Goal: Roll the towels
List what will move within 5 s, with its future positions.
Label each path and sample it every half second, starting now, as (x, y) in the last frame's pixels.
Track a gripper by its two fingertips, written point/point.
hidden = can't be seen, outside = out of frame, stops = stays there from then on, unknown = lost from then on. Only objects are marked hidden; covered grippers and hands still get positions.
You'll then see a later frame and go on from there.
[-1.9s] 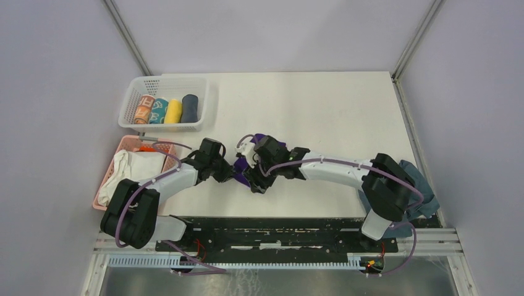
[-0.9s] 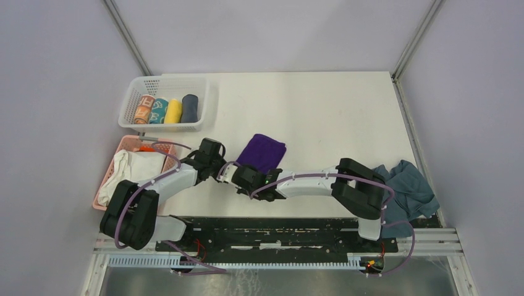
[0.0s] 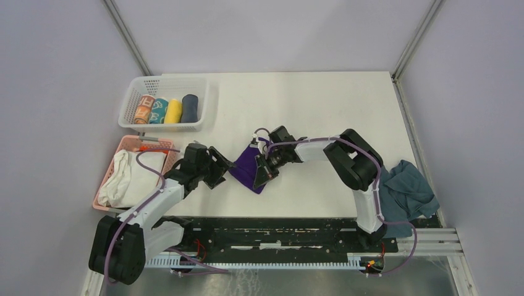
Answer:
robot's left gripper: (225, 178)/(235, 166) (229, 182)/(239, 170) (232, 179)/(238, 171) (233, 177)/(239, 170) (233, 177)/(239, 170) (233, 177)/(239, 169) (230, 176)/(238, 166) (225, 177)/(235, 164) (230, 180)/(239, 169) (234, 176)/(242, 167) (236, 174)/(243, 165)
robot's right gripper: (255, 188)/(255, 188) (255, 187)/(255, 187) (256, 187)/(256, 187) (257, 184)/(261, 179) (253, 188)/(257, 179) (256, 188)/(260, 179) (258, 183)/(258, 183) (256, 189)/(256, 189) (256, 188)/(256, 188) (259, 185)/(263, 183) (255, 184)/(262, 174)

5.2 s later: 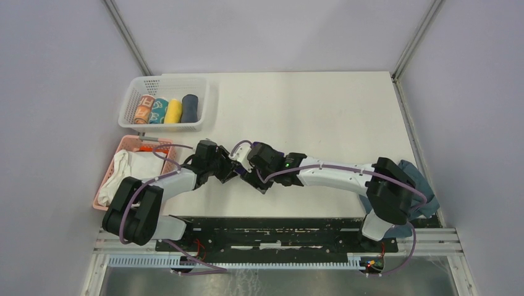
purple towel: (258, 164) (259, 164) (257, 161) (252, 170) (252, 172) (254, 170) (252, 169) (252, 168) (251, 168) (248, 170) (246, 171)
robot's left gripper: (236, 174)/(243, 165) (237, 173)/(244, 164) (234, 171)/(243, 161) (225, 178)/(236, 165) (228, 182)/(239, 169) (233, 176)/(243, 166) (235, 175)/(245, 164) (236, 174)/(246, 163) (233, 175)/(244, 163) (232, 180)/(242, 167) (239, 177)/(248, 165)
robot's right gripper: (255, 186)/(261, 175) (258, 186)/(263, 176) (260, 178)/(260, 178) (254, 185)/(254, 185) (254, 184)/(254, 184) (258, 181)/(265, 176) (254, 185)/(261, 173) (258, 188)/(264, 176) (257, 183)/(259, 179) (251, 186)/(252, 184) (251, 183)/(253, 184)

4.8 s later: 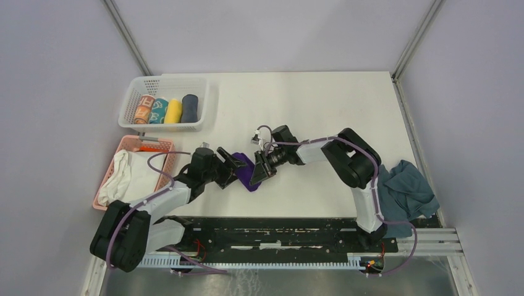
purple towel: (246, 172) (246, 170) (249, 167) (250, 166) (248, 163) (249, 159) (250, 156) (251, 154) (242, 145) (223, 127) (206, 105)
robot's left gripper: (237, 177)/(246, 164) (242, 179)/(250, 168) (246, 173)/(253, 165) (246, 173)/(253, 165) (246, 172)/(254, 162) (246, 170)/(254, 161) (248, 165)/(256, 155) (248, 162)/(256, 154) (244, 153)/(248, 151) (218, 120)/(222, 118) (202, 102)/(205, 100)
robot's right gripper: (251, 184)/(252, 184) (253, 182)/(255, 183) (258, 175)/(265, 174) (256, 177)/(263, 171) (258, 174)/(258, 174) (255, 173)/(256, 173) (255, 169)/(255, 169) (254, 167)/(254, 167) (258, 173)/(266, 173) (274, 175)/(286, 170) (277, 176)/(289, 169)

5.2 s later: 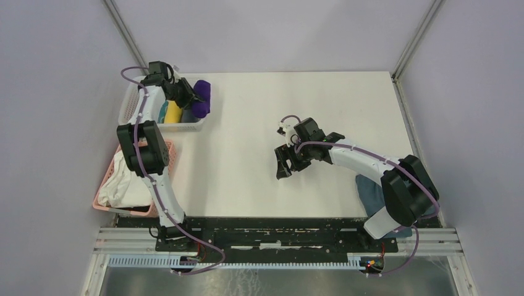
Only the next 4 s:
purple towel: (201, 98) (194, 108) (193, 110) stops
dark grey rolled towel: (189, 109) (184, 110) hidden hidden hidden hidden (178, 115) stops
robot's left gripper: (201, 105)/(204, 102) (195, 116)/(198, 113) (192, 119)/(196, 117) (190, 122)/(194, 121) (185, 125)/(195, 122) (184, 125)/(197, 121) (180, 119)/(197, 113) (172, 124)/(192, 116) (149, 124)/(176, 116)
robot's right gripper: (277, 176)/(289, 169) (278, 176)/(290, 170) (278, 176)/(290, 170) (278, 178)/(290, 171) (278, 178)/(290, 171) (277, 175)/(289, 169) (279, 169)/(292, 161) (308, 140)/(329, 135) (362, 127)/(390, 131)

